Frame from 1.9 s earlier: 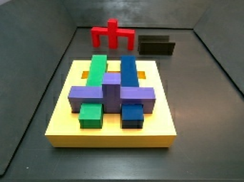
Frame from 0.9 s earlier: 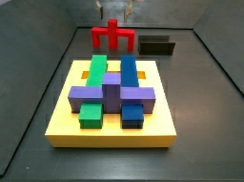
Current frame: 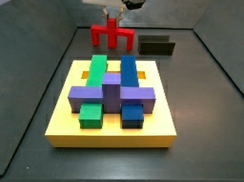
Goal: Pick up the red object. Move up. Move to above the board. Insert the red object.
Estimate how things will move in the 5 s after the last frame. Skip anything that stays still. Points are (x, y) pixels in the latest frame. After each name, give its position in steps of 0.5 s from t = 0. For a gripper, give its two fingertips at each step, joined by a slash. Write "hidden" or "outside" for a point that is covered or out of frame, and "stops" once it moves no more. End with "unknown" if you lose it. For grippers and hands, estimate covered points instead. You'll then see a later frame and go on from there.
red three-pronged block: (112, 34) (111, 32) (110, 33) (109, 29) (108, 0) hidden hidden (112, 1) (107, 15) (109, 36) (114, 40)
robot gripper: (106, 26)/(117, 27) (105, 24)/(115, 25) (104, 25)/(115, 27) (103, 27)/(114, 28) outside outside outside outside (94, 11)/(114, 11) (98, 25)/(117, 25) (104, 30)/(123, 30)

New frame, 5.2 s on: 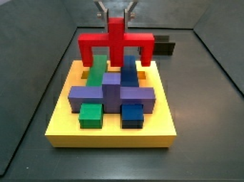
red three-pronged block: (116, 42) (115, 43) (113, 44) (111, 46) (112, 51) (113, 53) (114, 55) (113, 59) (112, 59) (112, 60) (112, 63)
robot gripper: (107, 32)/(126, 32) (106, 34)/(125, 34) (103, 34)/(123, 34) (101, 36)/(120, 37) (102, 41)/(120, 42) (103, 43)/(122, 44) (105, 45)/(123, 46) (104, 49)/(122, 50) (104, 49)/(122, 50) (103, 51)/(121, 51) (103, 54)/(120, 54)

